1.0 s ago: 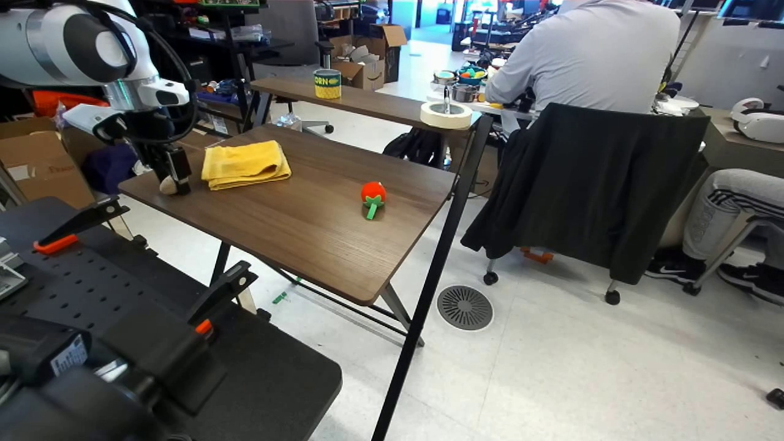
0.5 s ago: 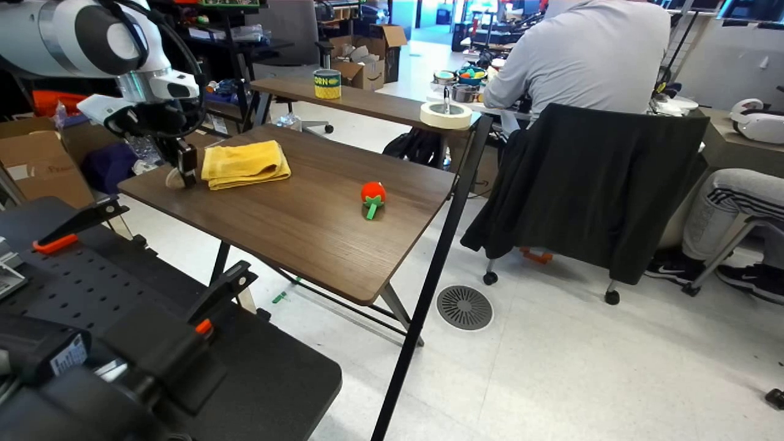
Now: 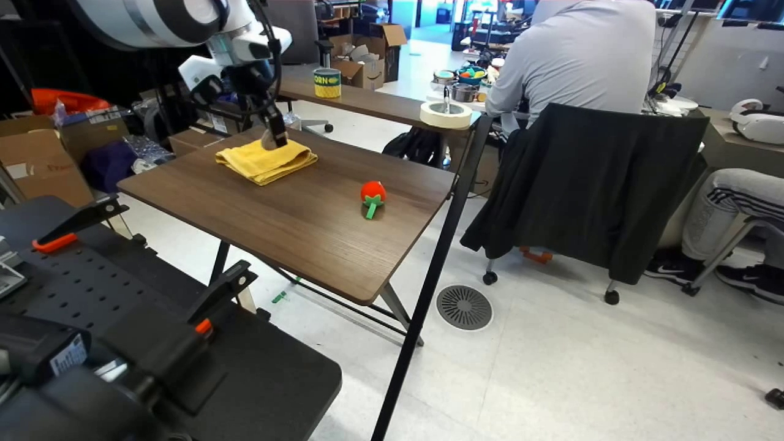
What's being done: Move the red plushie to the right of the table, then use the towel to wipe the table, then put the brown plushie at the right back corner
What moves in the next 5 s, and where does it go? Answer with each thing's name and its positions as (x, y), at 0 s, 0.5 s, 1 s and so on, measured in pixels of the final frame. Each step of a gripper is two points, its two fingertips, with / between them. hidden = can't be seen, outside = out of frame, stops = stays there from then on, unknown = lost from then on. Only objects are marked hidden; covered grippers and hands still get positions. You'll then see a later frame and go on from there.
brown potato plushie: (272, 137) (331, 147) (390, 157) (393, 173) (398, 181) stops
yellow folded towel: (266, 160) (266, 160) (266, 160) (266, 160) (266, 161) (264, 162) (257, 163) (251, 164) (249, 164) (249, 166) (231, 168)
gripper: (281, 147)/(278, 144) (359, 147)/(358, 143) (396, 166)/(396, 162) (398, 190)/(398, 185) (388, 179)/(387, 159) (333, 151)/(329, 124) (283, 157)/(279, 133) (270, 157)/(265, 139) (251, 127)/(241, 112) (256, 161)/(248, 147) (257, 185)/(247, 171)

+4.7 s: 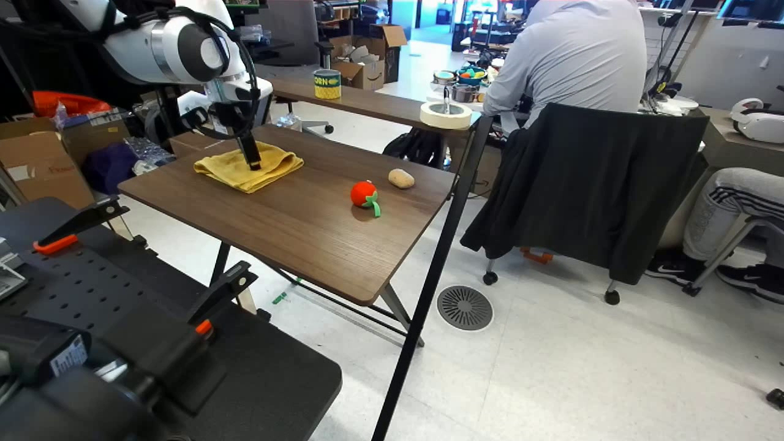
yellow folded towel: (249, 167) (215, 168) (181, 170) (213, 183) (246, 196) (286, 213) (254, 196) (224, 176) (277, 171) (289, 169) (255, 165)
gripper: (258, 173)/(251, 159) (249, 186)/(235, 173) (202, 187)/(179, 175) (211, 195)/(192, 184) (261, 212)/(251, 197) (299, 232)/(297, 212) (268, 213)/(258, 194) (226, 191)/(209, 174) (296, 187)/(285, 168) (316, 180)/(307, 160) (267, 163)/(253, 146)

